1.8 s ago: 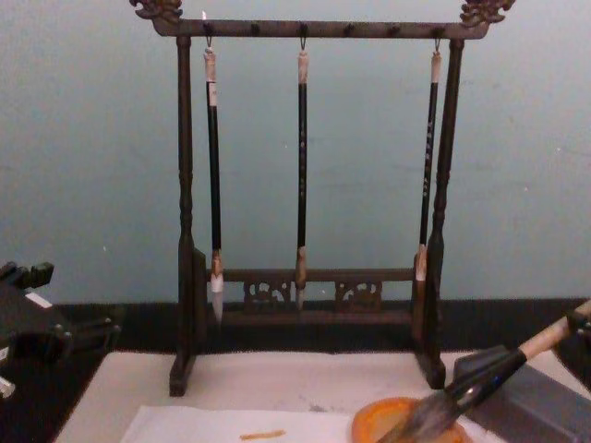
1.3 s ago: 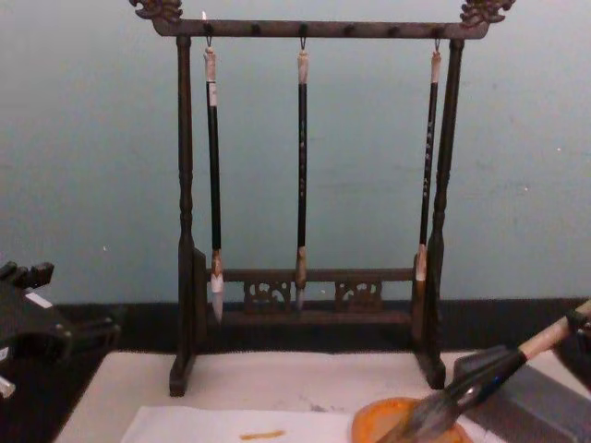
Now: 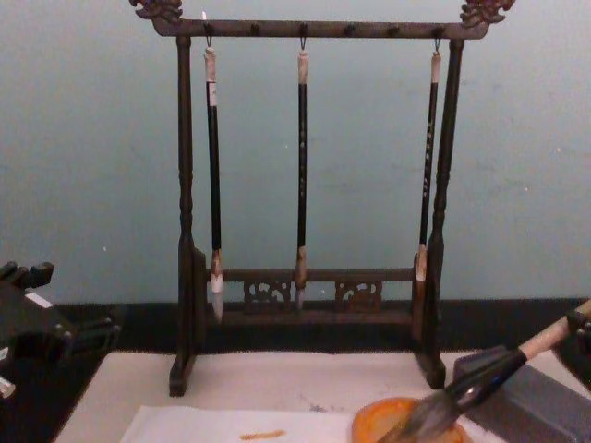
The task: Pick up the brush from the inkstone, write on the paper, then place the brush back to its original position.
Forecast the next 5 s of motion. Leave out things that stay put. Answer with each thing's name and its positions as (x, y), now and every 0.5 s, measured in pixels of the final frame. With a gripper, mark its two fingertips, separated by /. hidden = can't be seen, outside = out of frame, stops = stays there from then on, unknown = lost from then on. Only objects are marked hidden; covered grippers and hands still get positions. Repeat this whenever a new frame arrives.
robot's right gripper: (573, 314)/outside (571, 315)/outside (570, 294)/outside (575, 290)/outside (554, 296)/outside (542, 288)/(583, 345) (534, 293)/(576, 351) (531, 300)/(575, 357) (534, 302)/(572, 353) (544, 317)/(562, 339) (551, 324)/(559, 334)

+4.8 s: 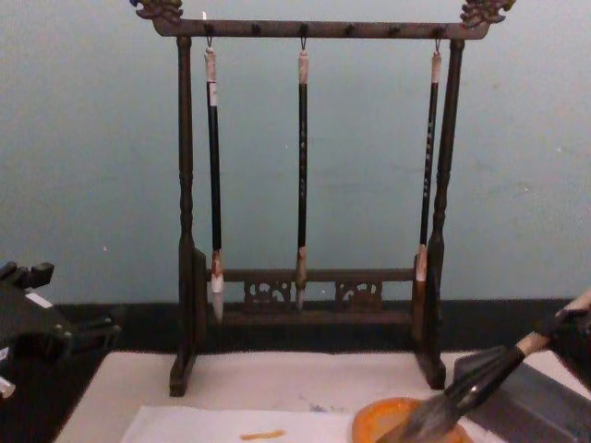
large calligraphy brush with wooden handle: (499, 365) (499, 365) (486, 324) (473, 283) (433, 258) (373, 263) (324, 272) (300, 278) (295, 285) (292, 294) (292, 302)
robot's right gripper: (551, 324)/(559, 334) (552, 324)/(559, 334) (531, 288)/(539, 297) (516, 235)/(525, 240) (455, 203)/(465, 205) (385, 212)/(395, 210) (326, 222)/(337, 218) (305, 228)/(315, 223) (298, 236)/(309, 231) (296, 248)/(306, 243) (295, 256)/(306, 250)

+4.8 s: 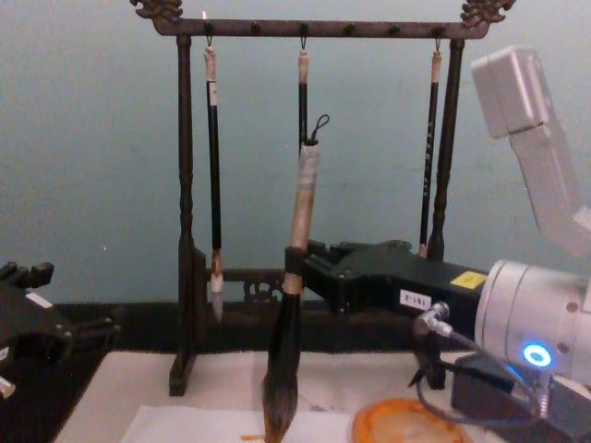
large calligraphy brush with wooden handle: (291, 299) (293, 307) (320, 257) (379, 221) (466, 241) (499, 294) (503, 323) (501, 337) (499, 346) (499, 351) (498, 356)
robot's right gripper: (295, 251)/(306, 246) (295, 260)/(306, 255) (312, 214)/(324, 208) (390, 161)/(401, 160) (515, 180)/(523, 185) (552, 250)/(558, 259) (549, 281)/(554, 290) (546, 296)/(551, 305) (544, 307)/(549, 316) (543, 306)/(549, 316) (534, 292)/(552, 325)

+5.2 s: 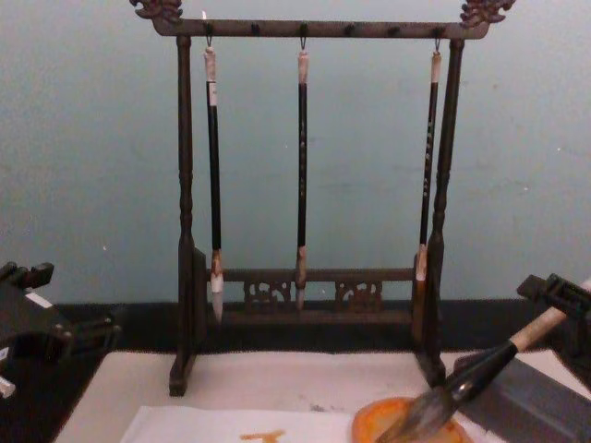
robot's right gripper: (532, 287)/(556, 330) (530, 283)/(559, 335) (541, 291)/(572, 342) (563, 306)/outside (520, 326)/outside (516, 344)/outside stops

